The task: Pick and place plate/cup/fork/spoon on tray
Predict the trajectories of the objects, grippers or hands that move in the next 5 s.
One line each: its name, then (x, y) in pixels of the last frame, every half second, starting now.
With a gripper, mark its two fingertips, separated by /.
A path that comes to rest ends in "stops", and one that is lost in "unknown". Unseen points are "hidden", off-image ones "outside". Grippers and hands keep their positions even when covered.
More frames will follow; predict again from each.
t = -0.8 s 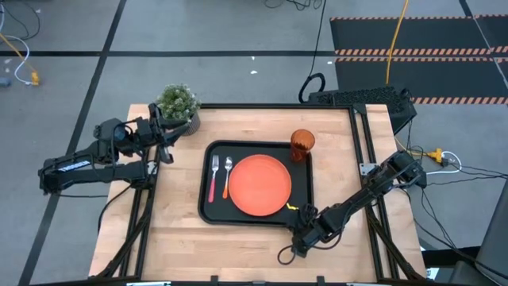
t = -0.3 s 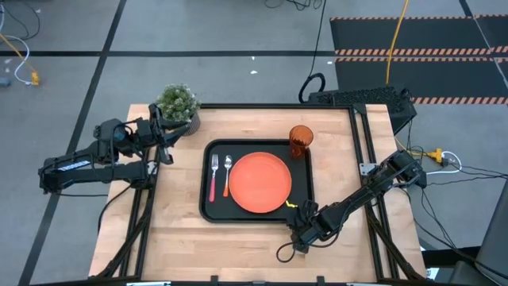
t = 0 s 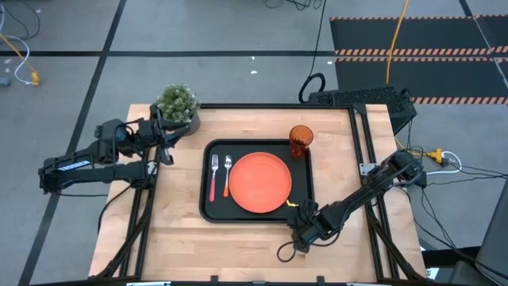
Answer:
robot's left gripper: (189, 124)/(190, 129) (188, 139)/(188, 144) (174, 150)/(173, 155) (185, 157)/(184, 162) (193, 155)/(193, 159) (199, 158)/(200, 161) (201, 164)/(201, 168) stops
robot's right gripper: (298, 222)/(298, 222) (290, 222)/(290, 222) (309, 201)/(309, 201) (319, 188)/(319, 188) (319, 183)/(319, 183) (319, 174)/(319, 174) (316, 181)/(316, 181) (315, 188)/(315, 188) (314, 184)/(314, 184) (314, 184)/(314, 184) (319, 173)/(319, 173)

